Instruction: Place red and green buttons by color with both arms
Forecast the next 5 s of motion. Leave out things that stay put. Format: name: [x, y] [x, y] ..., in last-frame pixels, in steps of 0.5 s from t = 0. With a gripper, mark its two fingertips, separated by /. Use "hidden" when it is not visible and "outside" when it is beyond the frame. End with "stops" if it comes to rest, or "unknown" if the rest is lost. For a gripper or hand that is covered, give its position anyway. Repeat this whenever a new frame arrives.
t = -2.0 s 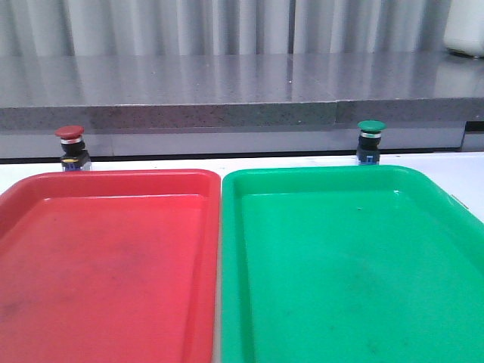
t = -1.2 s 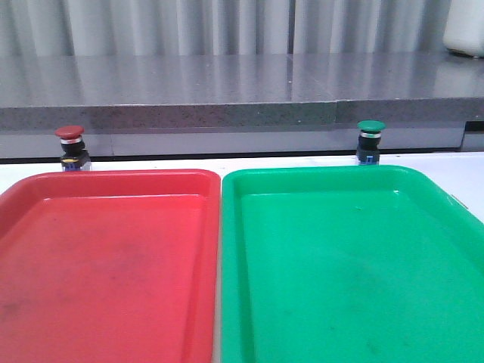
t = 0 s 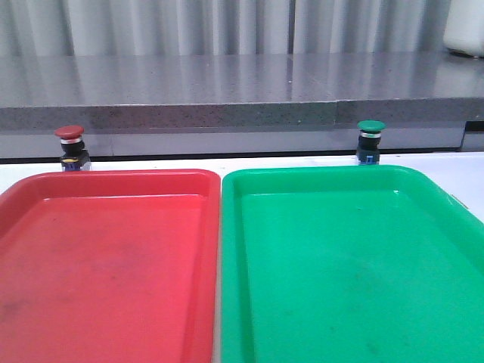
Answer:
red push button: [73, 150] [73, 150] [73, 150] [73, 150] [73, 150] [73, 150] [71, 140] [63, 113] [58, 190] [57, 225] [59, 228]
robot's left gripper: outside outside outside outside/[37, 93] [64, 135]/[109, 135] [100, 180]/[138, 181] [112, 184]/[131, 184] [111, 126]/[132, 127] [119, 221]/[144, 227] [115, 260]/[140, 267] [110, 261]/[145, 269]

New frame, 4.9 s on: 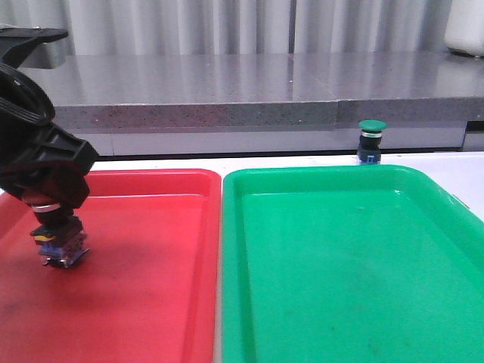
red push button: [57, 227] [71, 235] stops
robot's left gripper: [113, 260]/[143, 268] [110, 201]/[165, 207] outside outside outside stops
robot's right gripper: outside outside outside outside outside outside [462, 37]/outside [357, 94]/[404, 93] [352, 136]/[394, 136] [361, 134]/[384, 135] [346, 88]/[373, 87]

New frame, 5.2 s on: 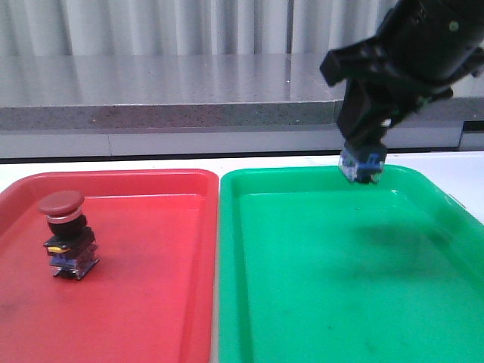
green push button: [367, 143] [371, 226] stops
robot's right gripper: [342, 129]/[371, 126] [345, 215]/[374, 208] [333, 201]/[386, 191] [374, 30]/[389, 30] outside outside outside stops

